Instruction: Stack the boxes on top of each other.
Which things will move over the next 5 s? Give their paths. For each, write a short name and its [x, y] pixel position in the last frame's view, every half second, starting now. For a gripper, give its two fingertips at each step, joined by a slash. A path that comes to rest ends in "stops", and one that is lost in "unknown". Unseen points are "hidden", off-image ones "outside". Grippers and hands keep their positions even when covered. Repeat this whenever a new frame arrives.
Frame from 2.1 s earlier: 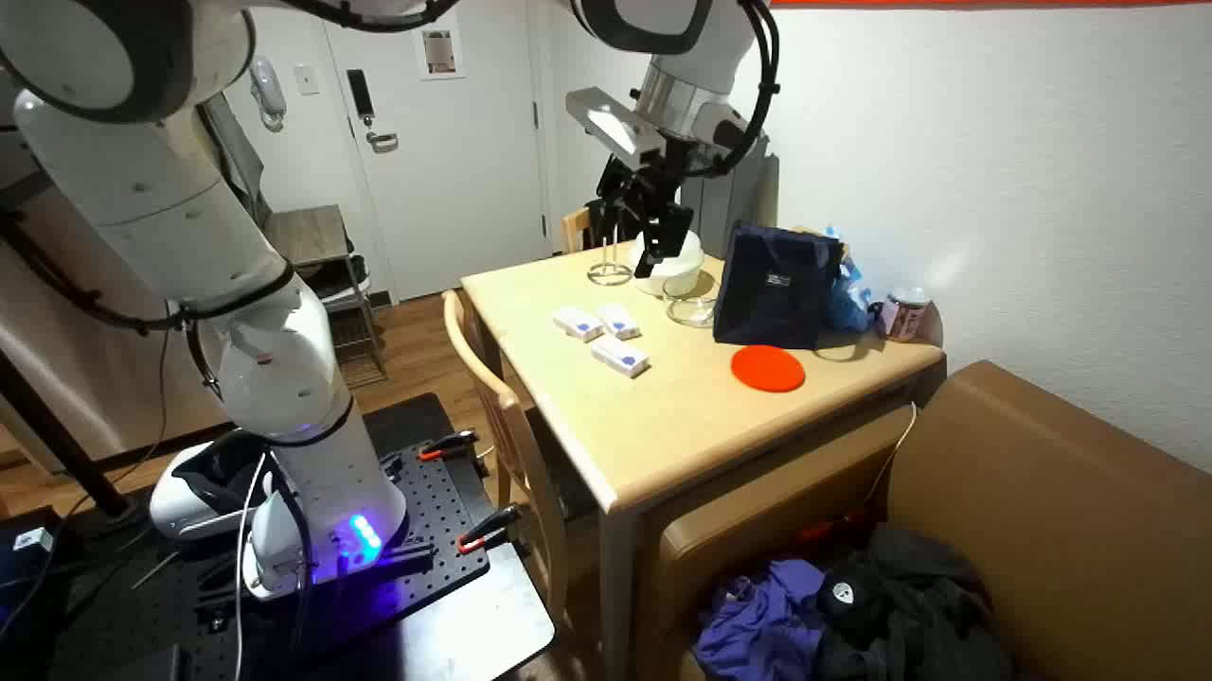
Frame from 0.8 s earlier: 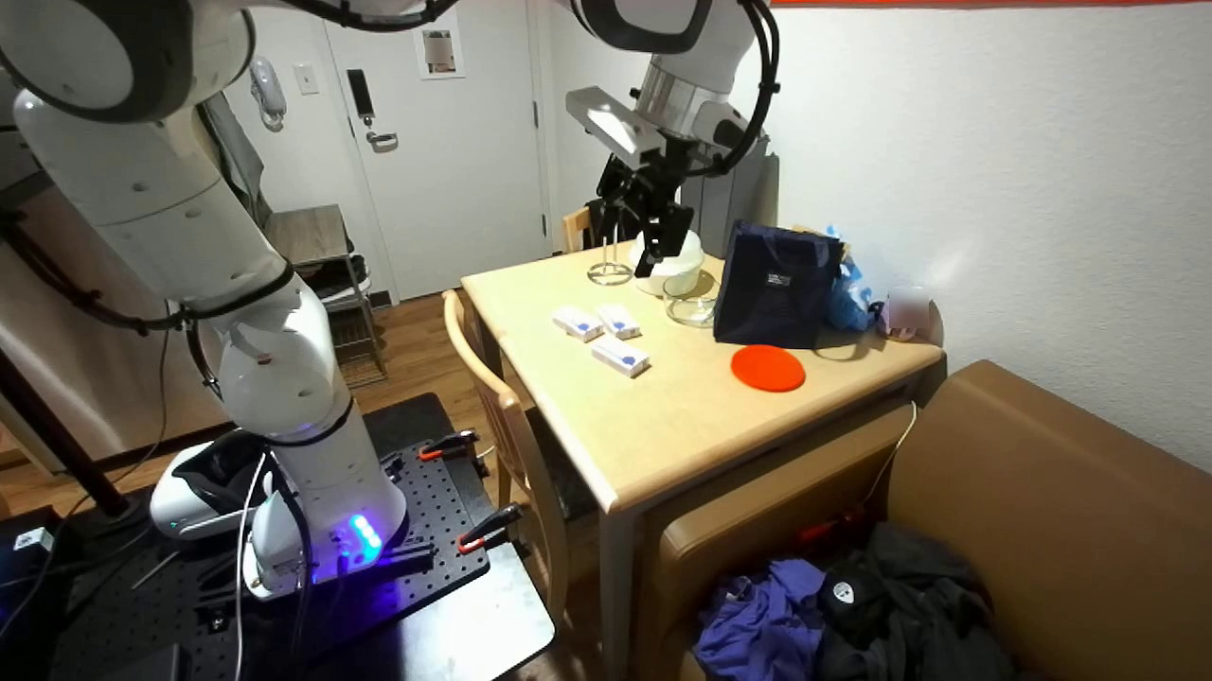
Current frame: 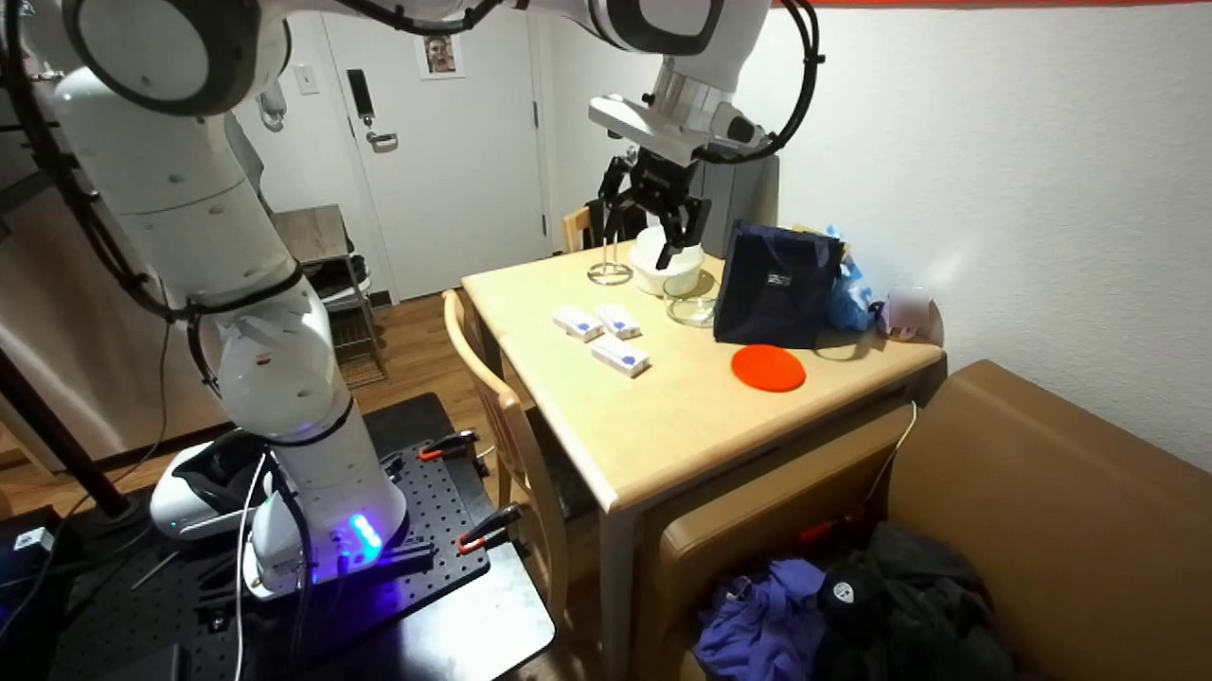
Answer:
gripper: [660, 267]/[612, 238] [665, 254]/[608, 232] [667, 251]/[609, 232] [666, 247]/[615, 240] [671, 266]/[631, 267] [664, 270]/[630, 275] [637, 294]/[617, 301] [643, 299]/[625, 304] [640, 317]/[616, 323] [615, 344]/[586, 350] [614, 345]/[583, 353]

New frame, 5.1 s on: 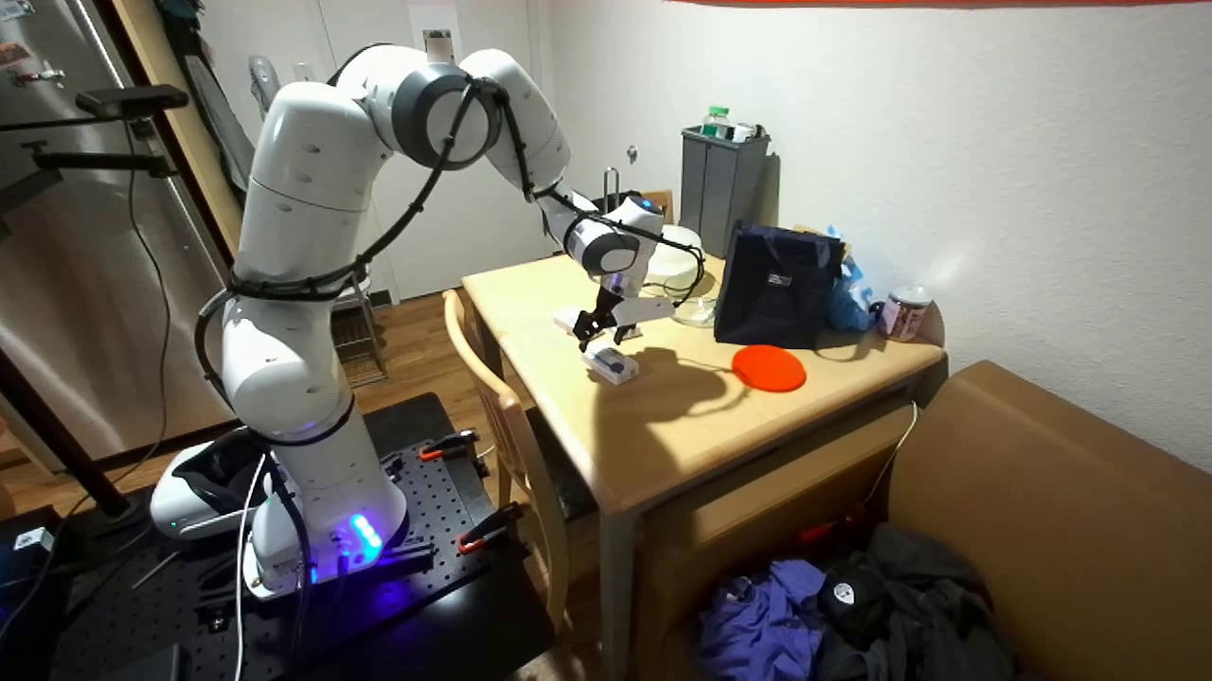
gripper: [615, 343]/[584, 351] [622, 330]/[590, 340] [620, 346]/[589, 354] [625, 351]/[594, 360] [627, 350]/[597, 359] [629, 349]/[600, 359] stops

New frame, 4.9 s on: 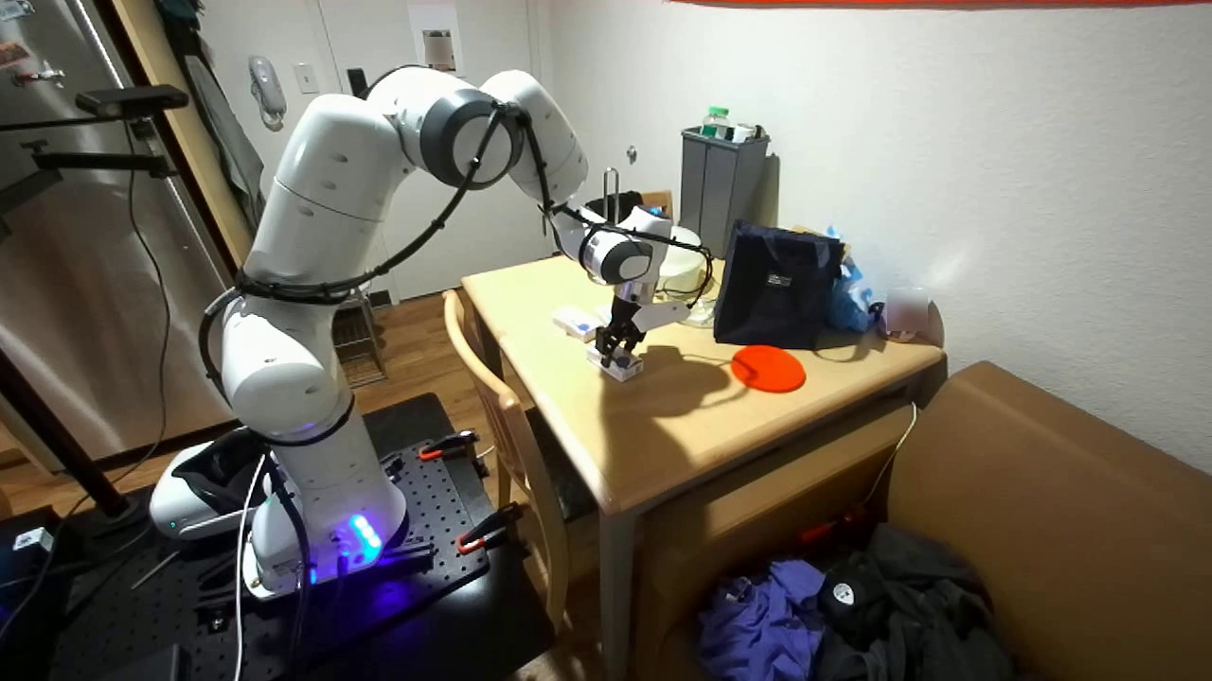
white box with blue logo: [614, 359] [615, 347] [614, 327] [602, 314] [597, 306] [589, 310] [587, 309] [588, 308] [586, 308] stops
gripper: [625, 358]/[607, 365] [625, 345]/[609, 353] [621, 326]/[606, 335] [610, 311]/[596, 320] [605, 303]/[590, 310] [599, 308]/[583, 313] [597, 308]/[580, 313] [599, 308]/[582, 313] [598, 309]/[582, 314] [593, 307]/[578, 312] [588, 302]/[573, 307]

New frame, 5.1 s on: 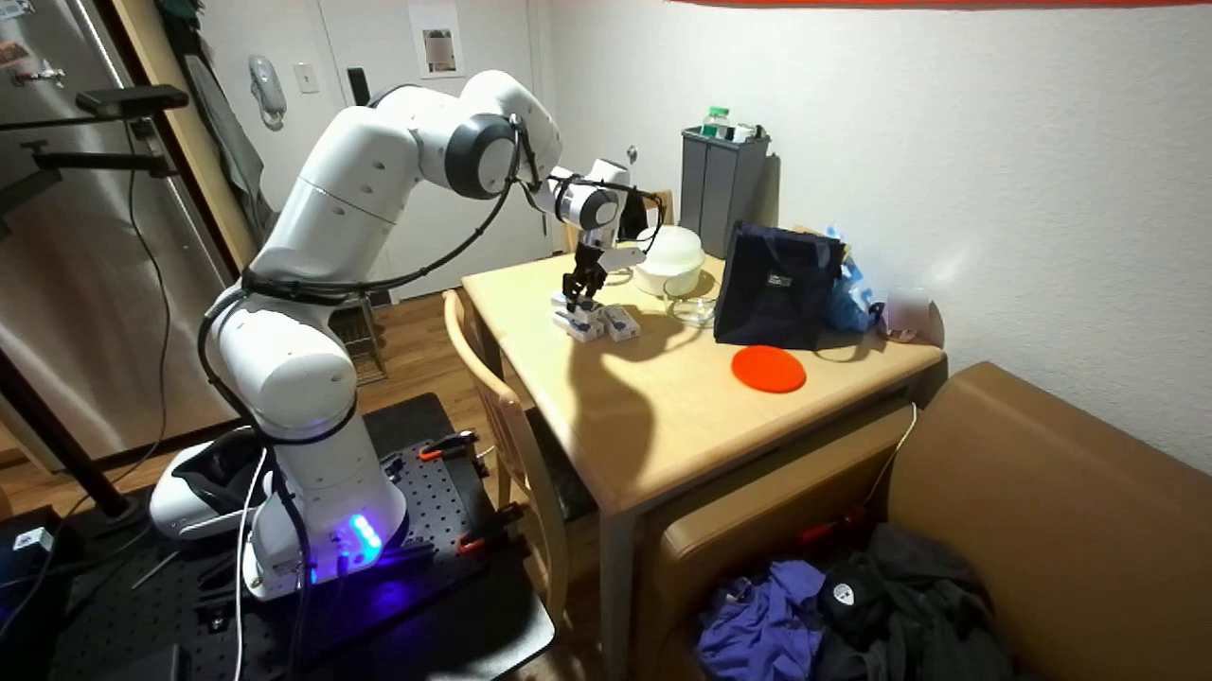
gripper: [586, 305]/[572, 310] [584, 310]/[569, 315] [584, 310]/[569, 315] [580, 311]/[564, 317] [577, 311]/[553, 319] [579, 299]/[555, 308] [591, 293]/[565, 303] [607, 294]/[580, 303] [621, 301]/[593, 309] [621, 307]/[593, 315] [628, 309]/[599, 318]

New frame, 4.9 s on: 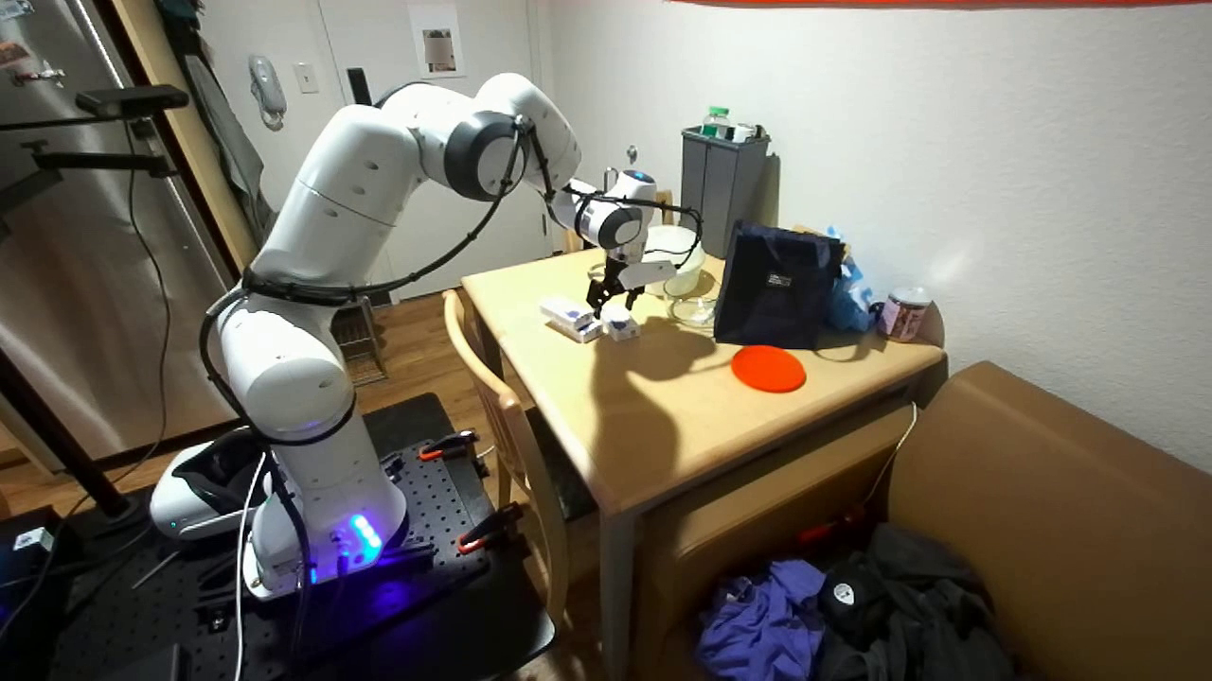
white box with blue logo: [617, 322] [619, 322] [621, 322] [621, 322] [621, 322] [622, 322] [623, 322] [623, 319] [618, 302] [597, 293] [566, 293]
gripper: [627, 309]/[599, 318] [630, 313]/[601, 322] [634, 318]/[604, 327] [634, 317]/[604, 326] [634, 314]/[605, 323] [636, 316]/[607, 325] [636, 321]/[610, 329] [634, 321]/[615, 327] [632, 304]/[613, 312] [613, 288]/[594, 296] [580, 293]/[560, 300]

